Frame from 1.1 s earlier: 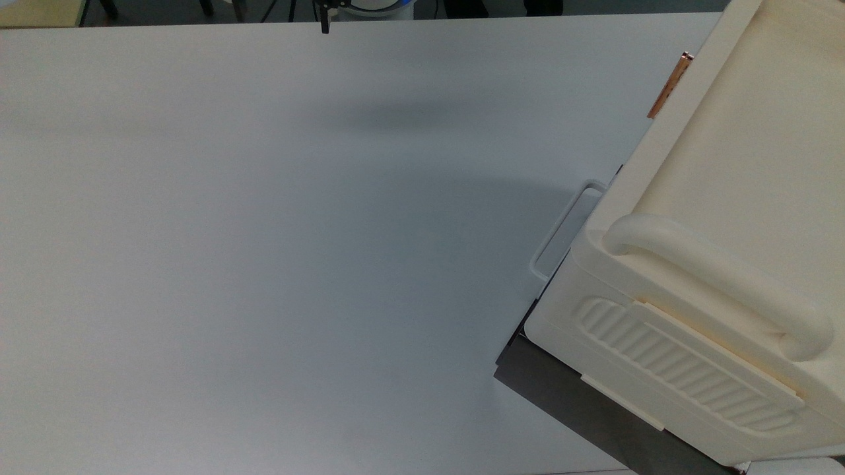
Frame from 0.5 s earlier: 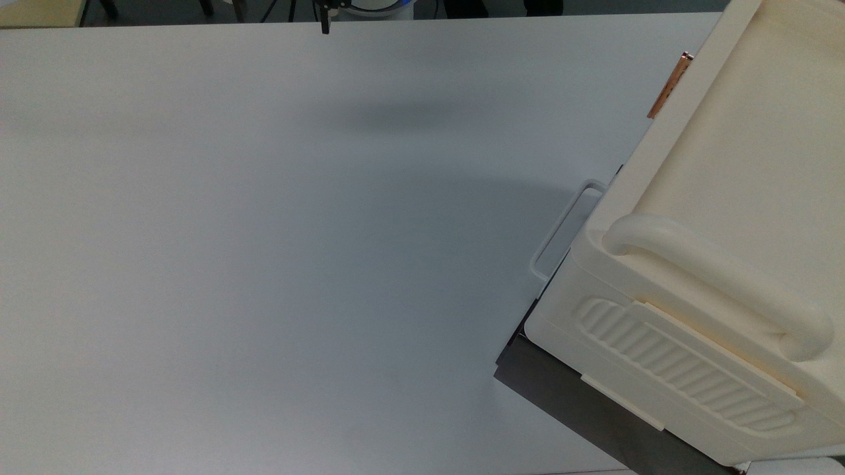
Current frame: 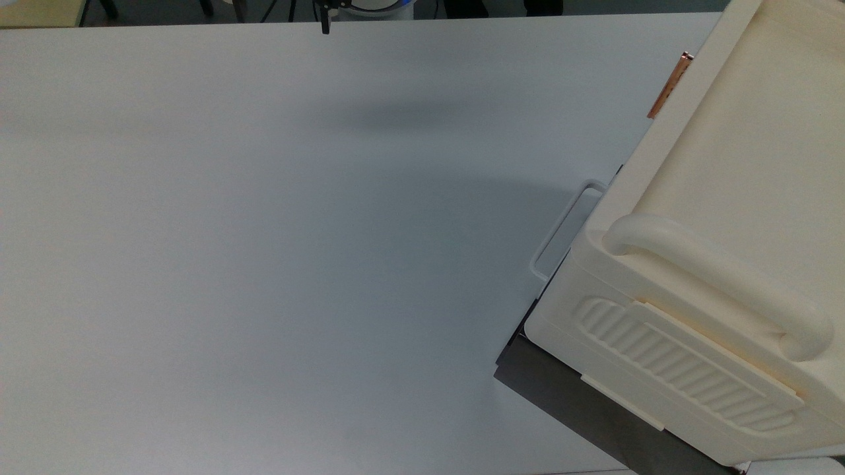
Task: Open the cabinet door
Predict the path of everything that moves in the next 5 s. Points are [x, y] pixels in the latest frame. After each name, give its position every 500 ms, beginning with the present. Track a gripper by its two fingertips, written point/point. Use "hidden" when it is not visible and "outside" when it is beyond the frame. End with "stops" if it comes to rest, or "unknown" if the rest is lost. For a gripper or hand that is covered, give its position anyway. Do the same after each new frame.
cream cabinet door with copper handle: [627, 161] [627, 161] [627, 161] [627, 161] [627, 161] [627, 161] [627, 161] [627, 161] [620, 159] [574, 150] [514, 155]
gripper: [252, 20]/[328, 30] [337, 30]/[414, 26] [503, 45]/[578, 18] [592, 87]/[650, 48] [634, 87]/[675, 51] [664, 80]/[691, 53] [670, 80]/[688, 62] [674, 77]/[681, 70] [673, 77]/[680, 70] [558, 42]/[566, 35] [431, 6]/outside

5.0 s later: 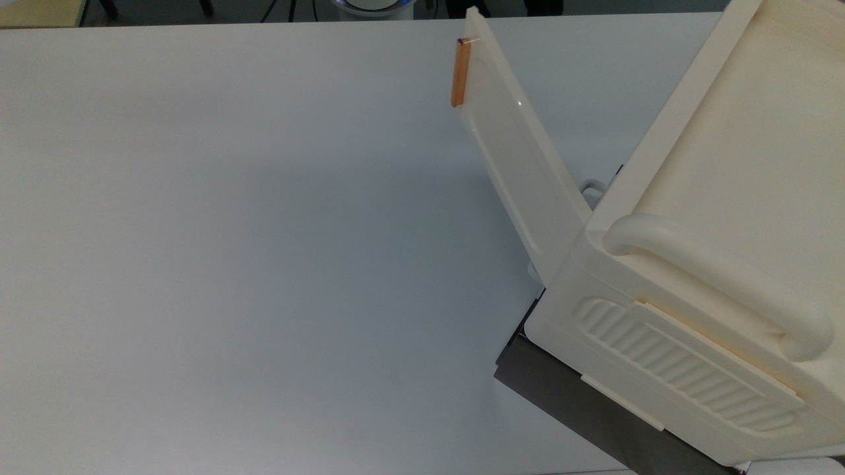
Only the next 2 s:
cream cabinet door with copper handle: [515, 154] [486, 168] [470, 178] [450, 204] [437, 228]
gripper: [432, 8]/outside outside [435, 64]/[508, 29] [347, 82]/[428, 55] [301, 78]/[382, 62]

